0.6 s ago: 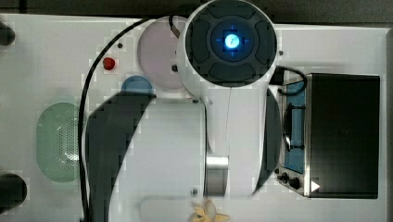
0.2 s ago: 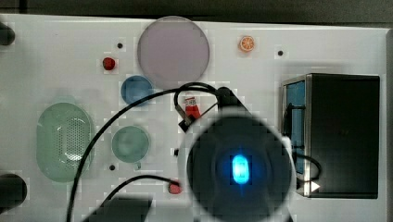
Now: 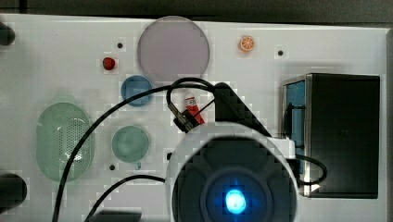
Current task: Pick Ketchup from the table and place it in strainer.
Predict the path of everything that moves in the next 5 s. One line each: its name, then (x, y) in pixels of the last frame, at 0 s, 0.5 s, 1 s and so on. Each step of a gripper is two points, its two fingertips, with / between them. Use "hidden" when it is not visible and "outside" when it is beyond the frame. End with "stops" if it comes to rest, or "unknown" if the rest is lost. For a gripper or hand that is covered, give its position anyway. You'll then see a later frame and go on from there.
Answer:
red ketchup bottle: (196, 123) hidden hidden (196, 123) (195, 124) (196, 122) (201, 119) (201, 119) (168, 128) (118, 132) (84, 135)
gripper: (224, 165)/(193, 127) (217, 137)/(189, 114) (217, 127)/(186, 123) (216, 119)/(187, 123) (213, 127)/(188, 130) (207, 135)/(189, 138) (212, 130)/(194, 132) (215, 132)/(192, 135) (179, 138)/(153, 143) (126, 141)/(101, 145) (79, 148)/(54, 149)

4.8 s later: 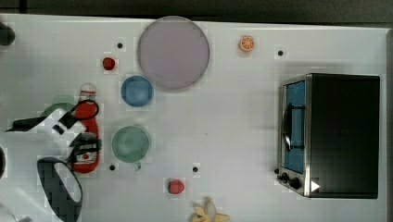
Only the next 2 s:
red ketchup bottle: (86, 132) (80, 139) (75, 146) (72, 148) (72, 149)
gripper: (94, 144)/(69, 147) (69, 154)/(46, 152) (73, 161)/(49, 159) (75, 154)/(45, 149) (70, 135)/(35, 121)

